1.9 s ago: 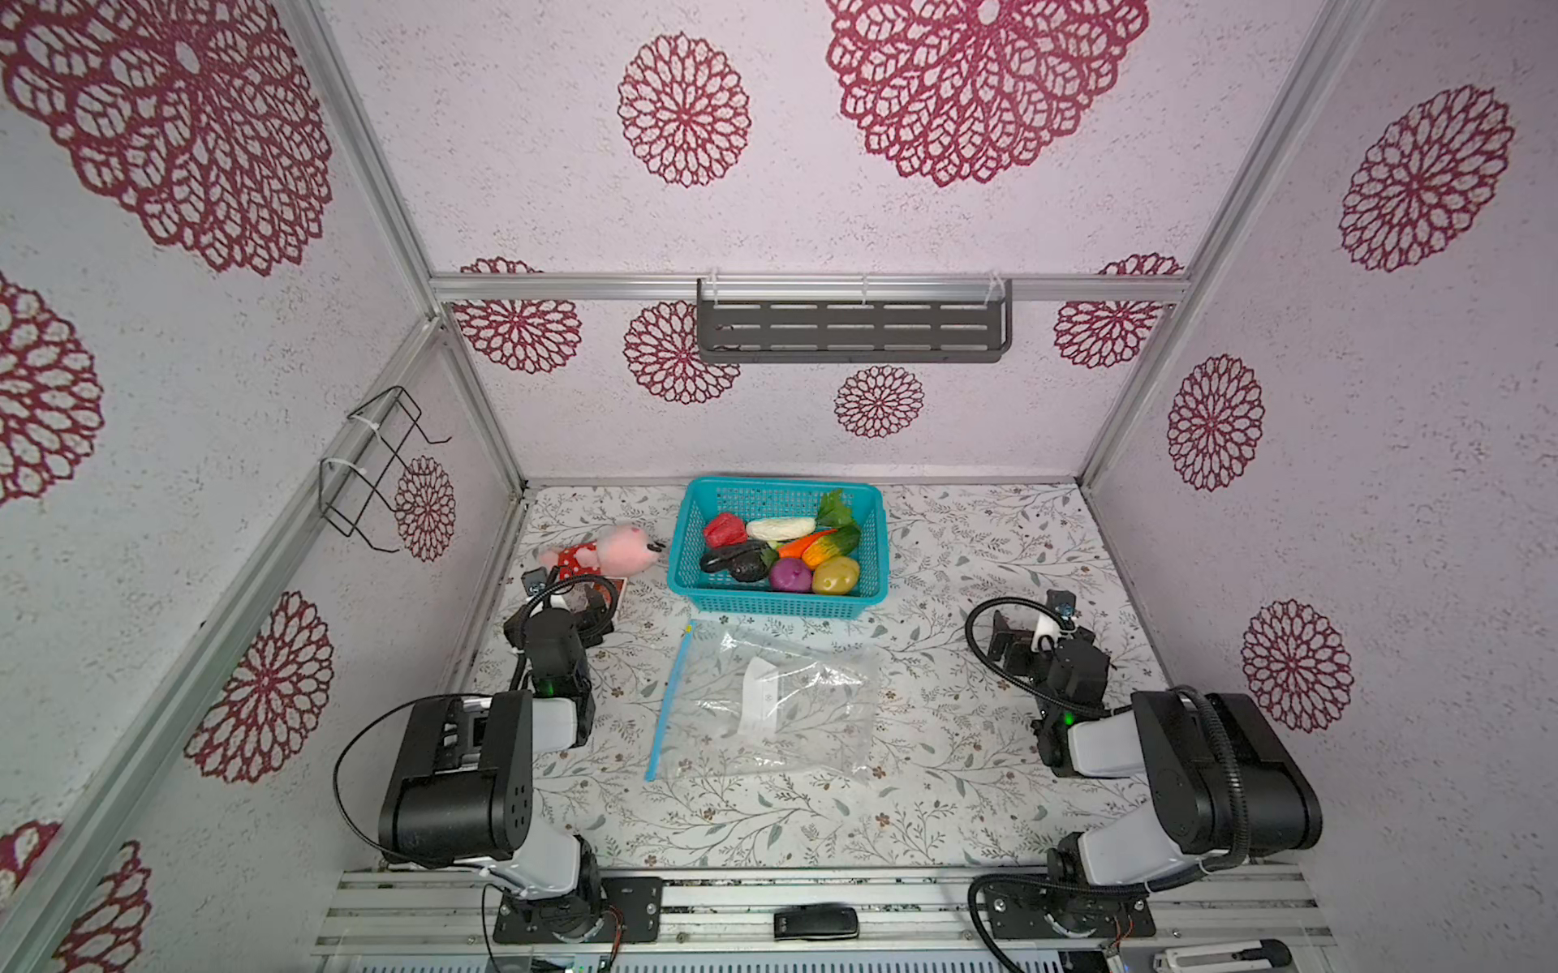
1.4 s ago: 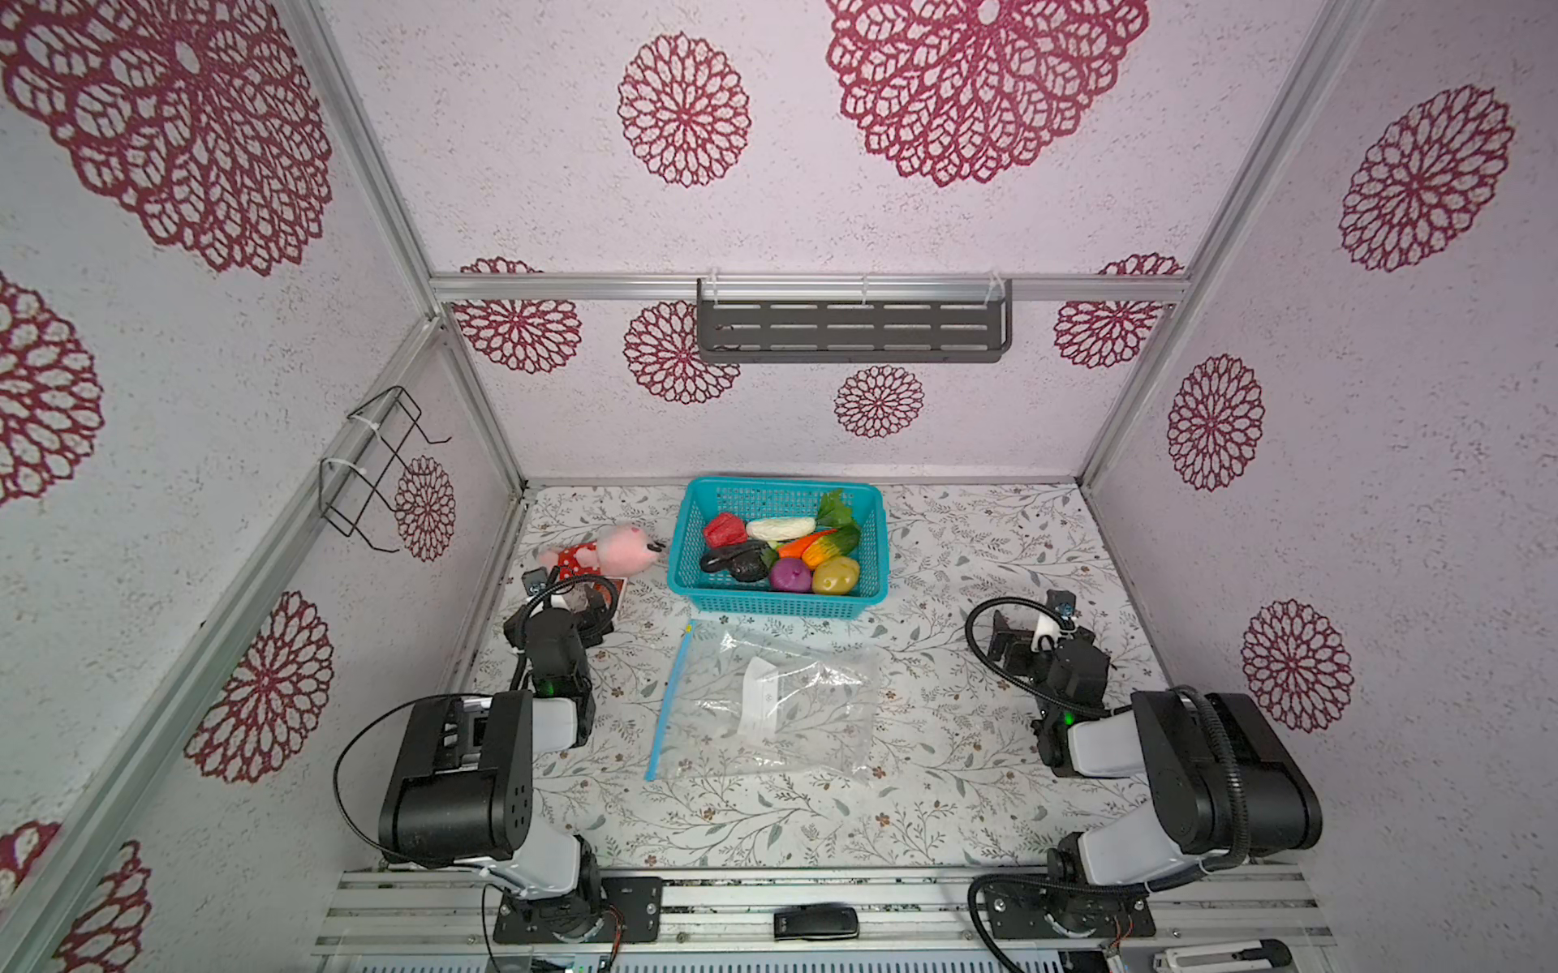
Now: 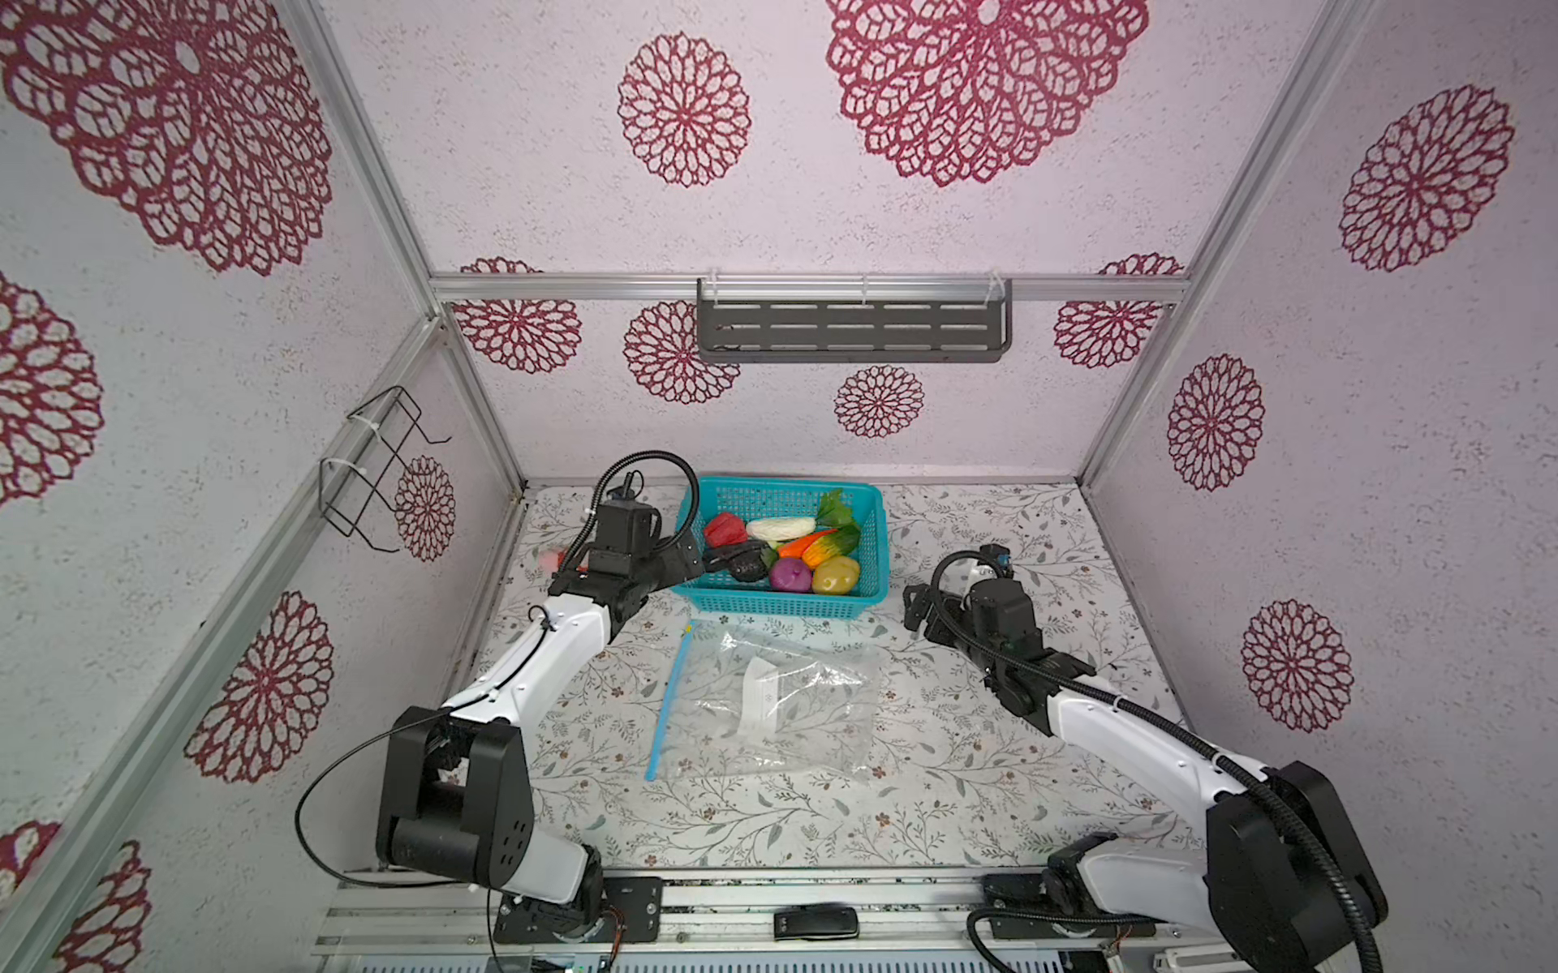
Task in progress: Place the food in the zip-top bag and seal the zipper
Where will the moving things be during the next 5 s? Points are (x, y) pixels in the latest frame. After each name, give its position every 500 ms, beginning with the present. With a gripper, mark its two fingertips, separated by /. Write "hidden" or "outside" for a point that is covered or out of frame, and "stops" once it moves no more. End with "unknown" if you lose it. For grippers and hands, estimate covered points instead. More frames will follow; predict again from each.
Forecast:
teal basket of toy vegetables: (779, 545) (779, 545) (779, 545) (789, 530) (795, 518) (801, 506) stops
red toy pepper: (725, 530) (725, 530) (725, 530) (735, 518) (740, 507) (745, 496) stops
dark toy eggplant: (733, 557) (733, 557) (733, 557) (743, 542) (750, 530) (757, 518) stops
robot's left gripper: (639, 566)/(694, 548) (645, 571)/(692, 544) (670, 563)/(716, 537) (694, 550)/(740, 527) (708, 526)/(751, 502) (718, 531)/(760, 507) (723, 524)/(763, 500) (719, 532)/(759, 507) (687, 550)/(733, 527) (658, 648)/(706, 620) (651, 692)/(695, 657)
robot's right gripper: (906, 593)/(958, 609) (865, 583)/(908, 606) (841, 559)/(880, 577) (849, 540)/(886, 556) (856, 511)/(892, 526) (862, 511)/(896, 525) (863, 506)/(897, 521) (861, 506)/(900, 522) (881, 517)/(929, 530) (801, 666)/(854, 638) (742, 737)/(773, 679)

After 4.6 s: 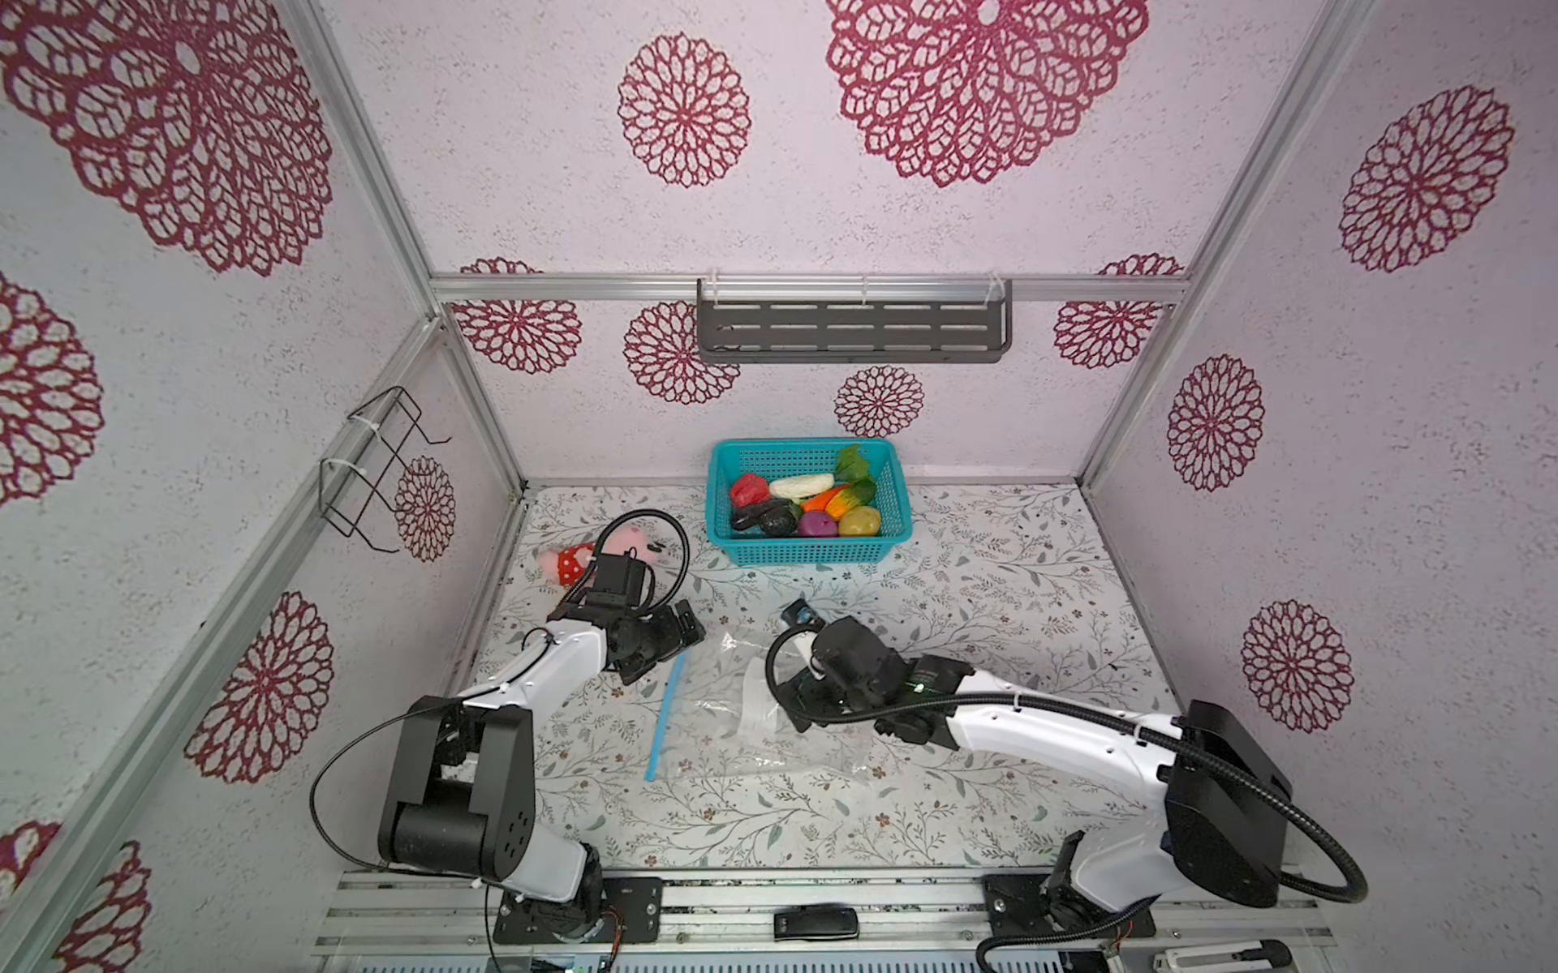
clear zip-top bag with blue zipper: (769, 701) (774, 702) (789, 706) (810, 712) (823, 715) (823, 715) (825, 715) (833, 716) (850, 716) (856, 715) (867, 715)
robot's left gripper: (655, 663)/(703, 633) (652, 692)/(696, 657) (670, 686)/(711, 650) (680, 682)/(714, 649) (645, 690)/(672, 653) (597, 723)/(622, 677) (591, 737)/(618, 687) (591, 739)/(619, 689) (591, 740)/(620, 690) (593, 739)/(621, 689) (604, 732)/(632, 684)
robot's right gripper: (778, 690)/(827, 650) (751, 732)/(783, 676) (816, 726)/(854, 677) (860, 704)/(906, 665) (760, 649)/(821, 625) (704, 672)/(756, 643) (717, 694)/(763, 660) (719, 708)/(760, 670) (740, 702)/(775, 668) (763, 706)/(791, 677) (786, 706)/(814, 683)

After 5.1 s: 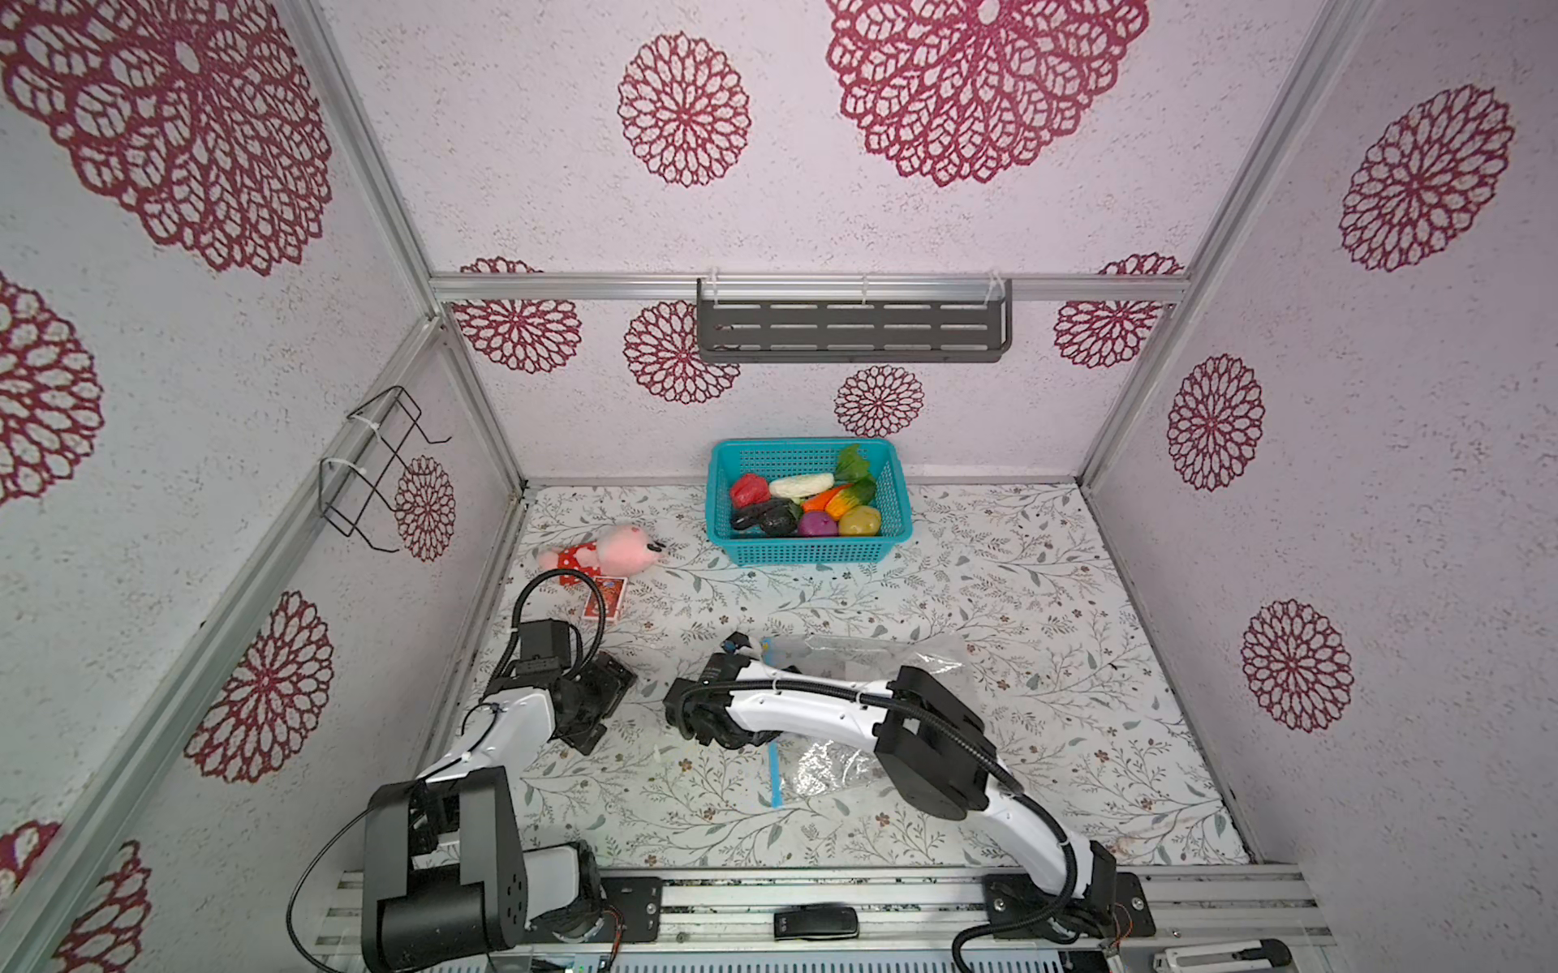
robot's left gripper: (606, 729)/(636, 681) (633, 716)/(663, 674) (696, 701)/(723, 670) (763, 690)/(782, 670) (769, 695)/(787, 677) (780, 695)/(798, 679) (759, 706)/(781, 688) (764, 705)/(783, 691) (774, 697)/(786, 689) stops
robot's right gripper: (791, 703)/(817, 684) (816, 711)/(827, 706) (814, 716)/(818, 715) (873, 683)/(902, 681) (927, 678)/(982, 688) (902, 684)/(950, 694) (900, 683)/(946, 694) (898, 683)/(943, 693) (893, 679)/(936, 688) (892, 675)/(935, 684) (904, 653)/(954, 660)

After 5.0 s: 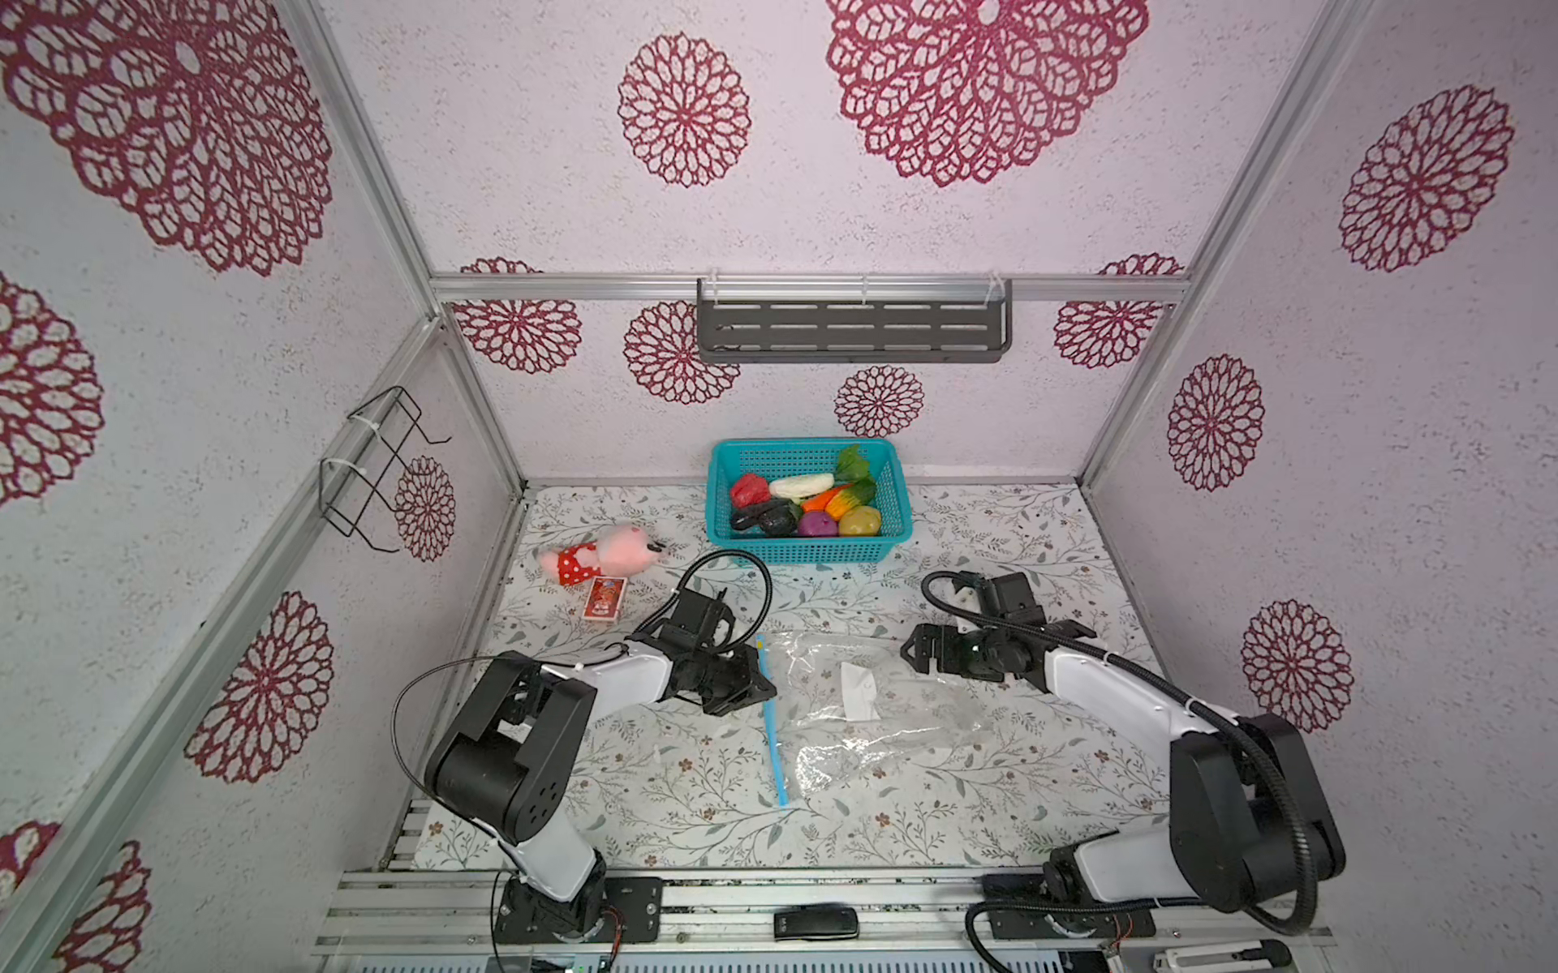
clear zip-top bag with blue zipper: (872, 710) (891, 671) (903, 667) (905, 664) (904, 664) (913, 665) (933, 662) (940, 656) stops
robot's left gripper: (774, 695)/(775, 695) (802, 649)/(804, 649) (816, 639)/(817, 638) (820, 636)/(821, 635) (827, 635)/(828, 634) (824, 637)/(833, 630) (796, 645)/(816, 633) (832, 640)/(842, 634) (834, 642)/(845, 636) (835, 639)/(843, 635) (847, 632)/(848, 631)
robot's right gripper: (904, 653)/(954, 660) (879, 645)/(929, 639) (825, 674)/(862, 662) (813, 673)/(845, 663) (827, 664)/(841, 660) (836, 663)/(838, 663) (871, 651)/(873, 651) (877, 643)/(879, 643) (878, 640)/(880, 640) (878, 636)/(880, 636) (872, 633)/(892, 632)

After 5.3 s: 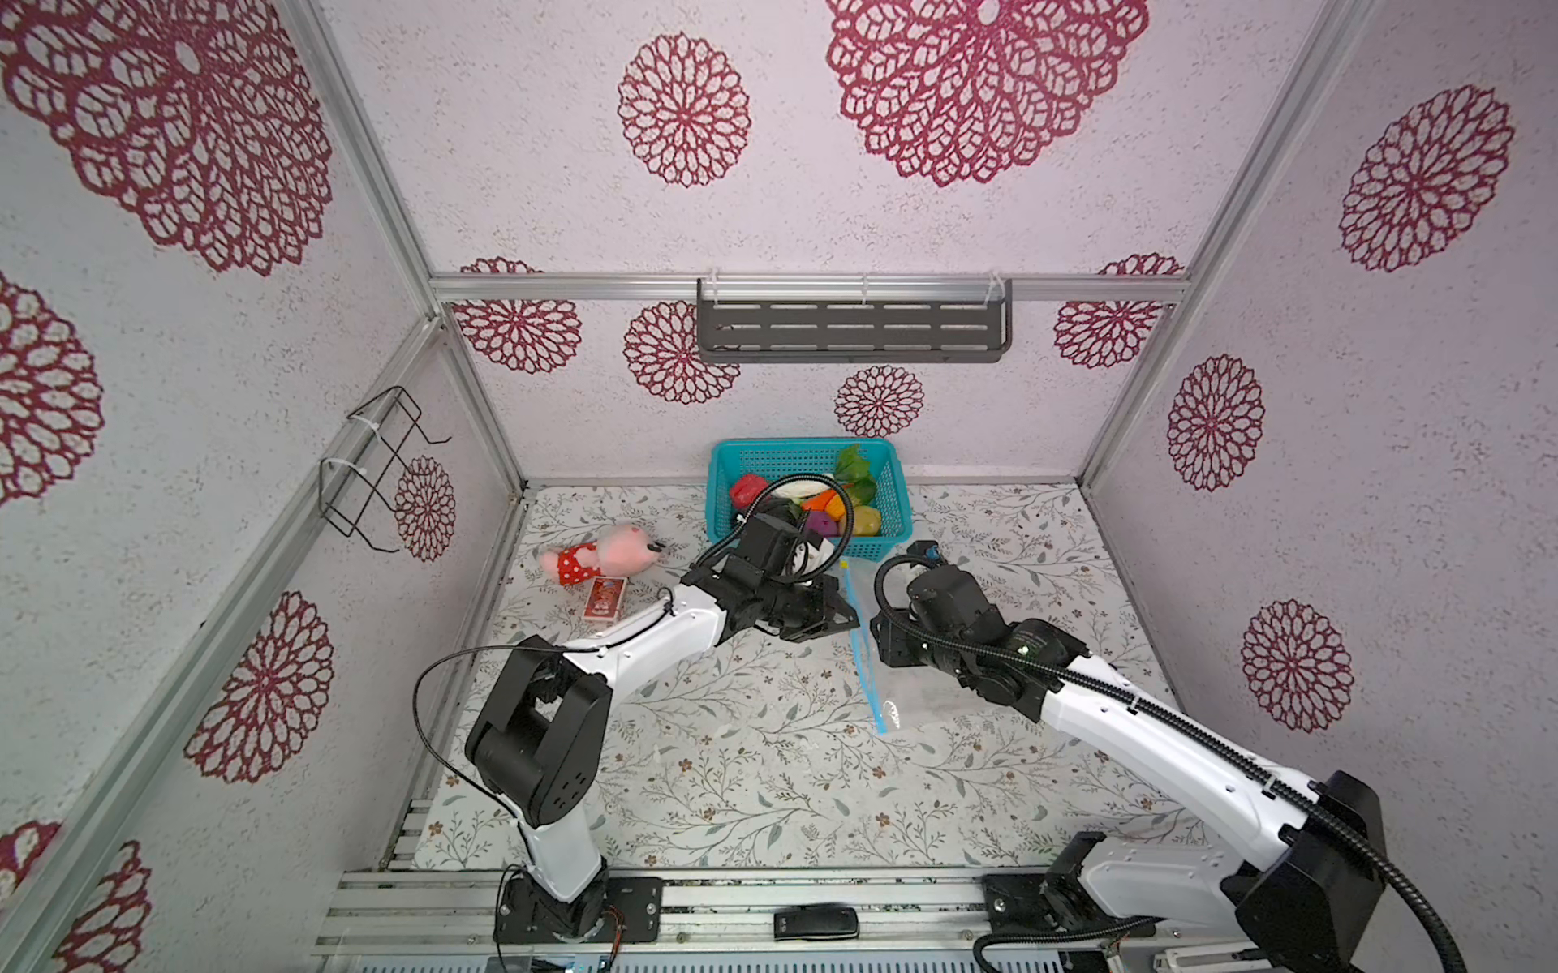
clear zip-top bag with blue zipper: (947, 652) (956, 640) (963, 638) (971, 637) (982, 639) (987, 649) stops
robot's left gripper: (860, 623)/(861, 623) (876, 611)/(877, 610) (881, 606)/(882, 606) (881, 608)/(882, 607) (909, 604)/(910, 603) (904, 638)/(906, 638) (888, 641)/(895, 639) (831, 590)/(854, 584) (809, 513)/(846, 510) (795, 536)/(831, 537) (789, 549)/(825, 552)
robot's right gripper: (873, 625)/(904, 624) (886, 623)/(922, 619) (881, 627)/(897, 622) (897, 622)/(900, 621) (925, 610)/(927, 609) (966, 624)/(968, 624) (936, 633)/(938, 633) (918, 627)/(920, 627) stops

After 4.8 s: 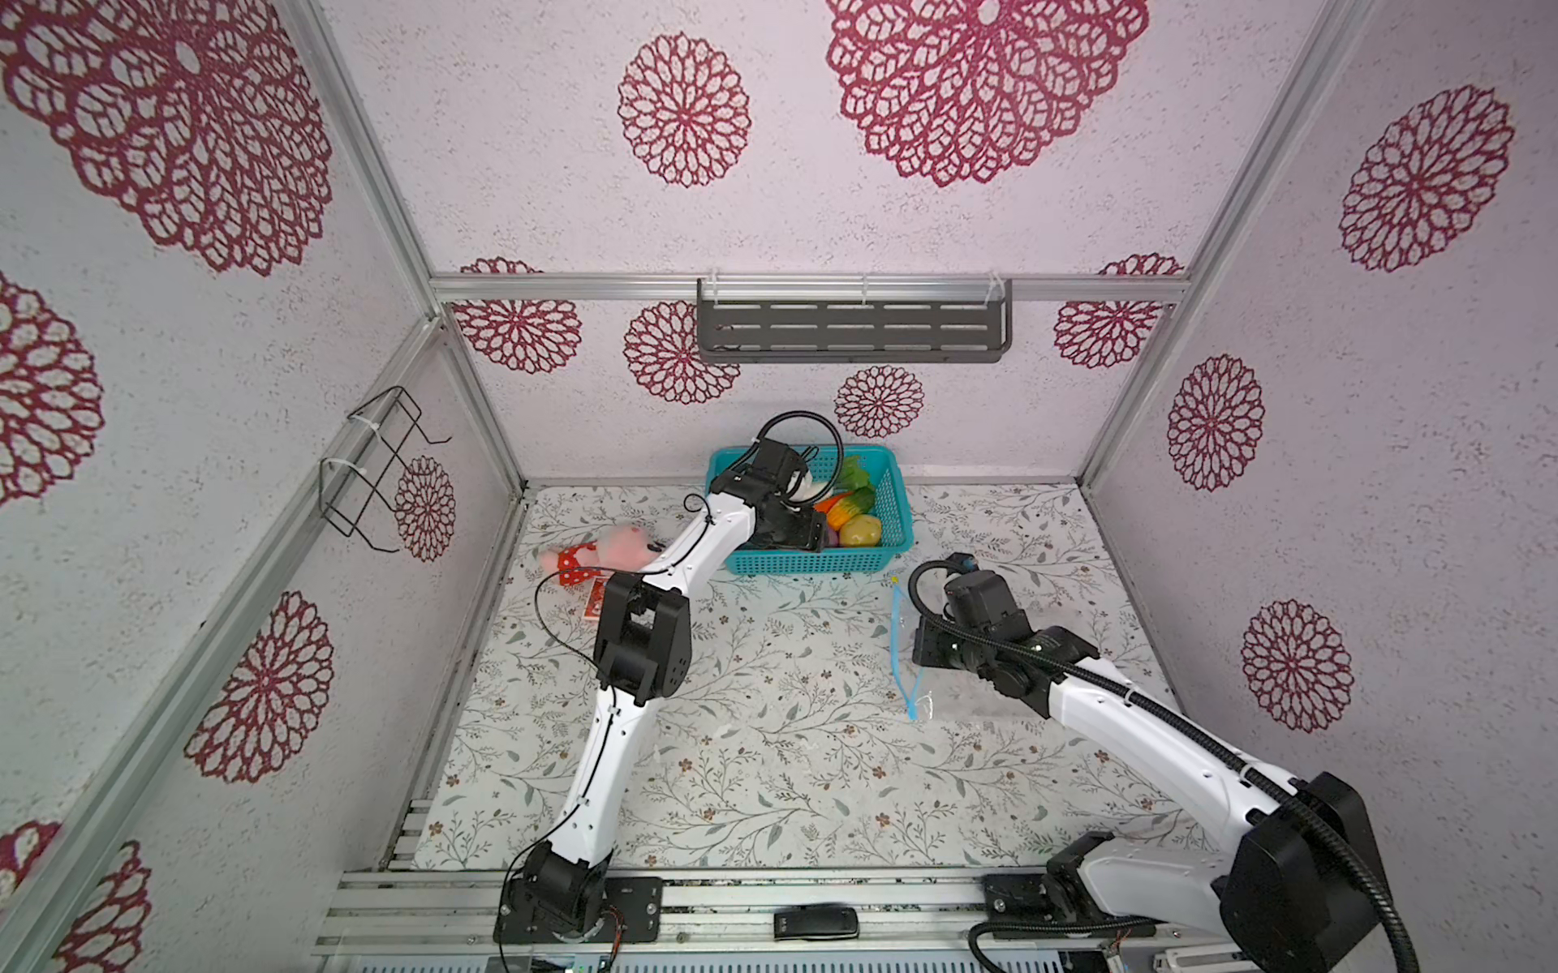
robot's left gripper: (793, 542)/(828, 544) (791, 559)/(827, 560) (786, 525)/(825, 526) (744, 508)/(782, 515) (735, 507)/(772, 514) (733, 498)/(776, 507) (742, 518)/(776, 525) (745, 530)/(781, 537) (730, 505)/(768, 512) (731, 515)/(771, 520) (732, 521)/(769, 525)

